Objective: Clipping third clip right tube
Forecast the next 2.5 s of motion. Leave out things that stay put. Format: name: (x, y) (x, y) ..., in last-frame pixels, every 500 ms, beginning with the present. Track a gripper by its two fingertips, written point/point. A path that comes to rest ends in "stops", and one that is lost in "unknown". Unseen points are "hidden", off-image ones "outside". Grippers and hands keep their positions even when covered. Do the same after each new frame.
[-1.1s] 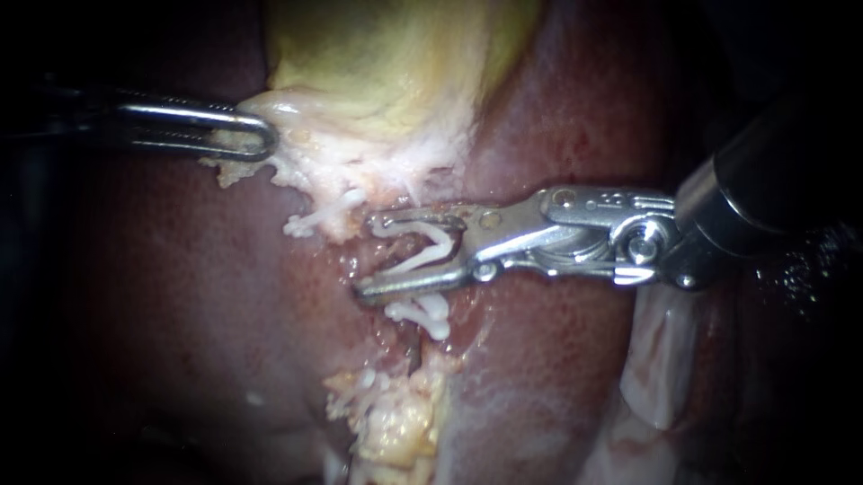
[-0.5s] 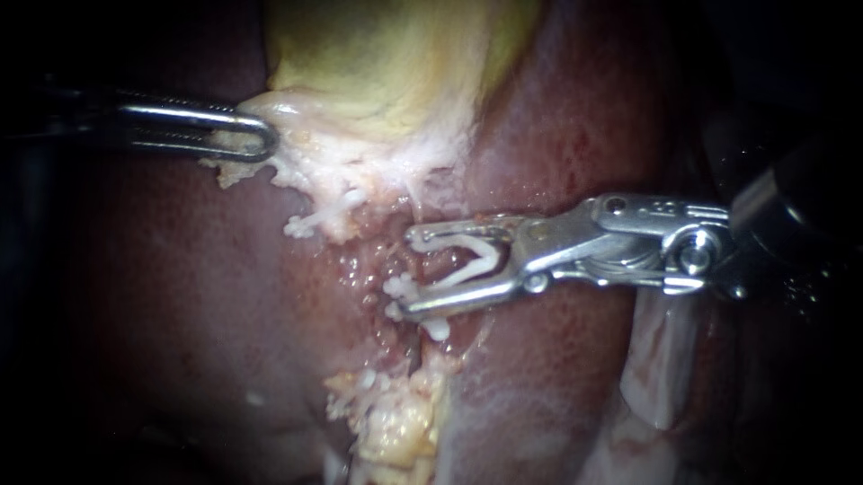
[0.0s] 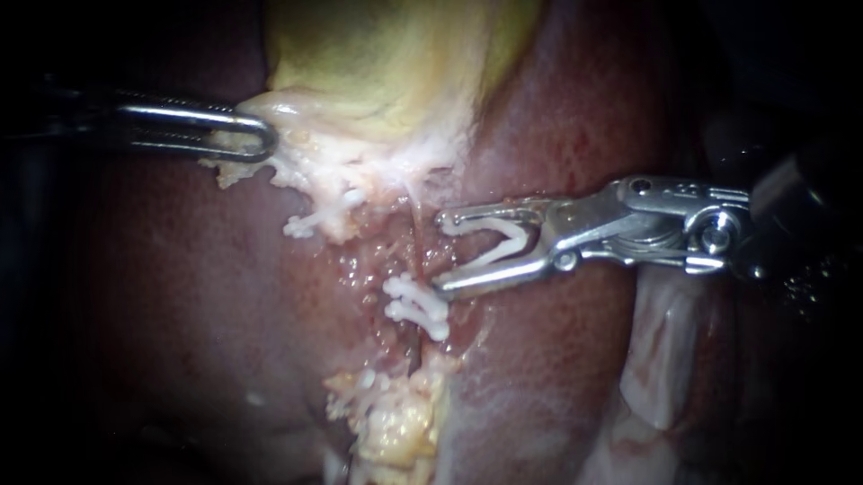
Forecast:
white surgical clip: (485, 244) (462, 230) (426, 226) (415, 236) (402, 240) (402, 238)
right gripper: (437, 218)/(434, 287) (418, 202)/(415, 268) (390, 201)/(380, 260) (368, 213)/(359, 268) (353, 236)/(351, 253) (353, 230)/(352, 249)

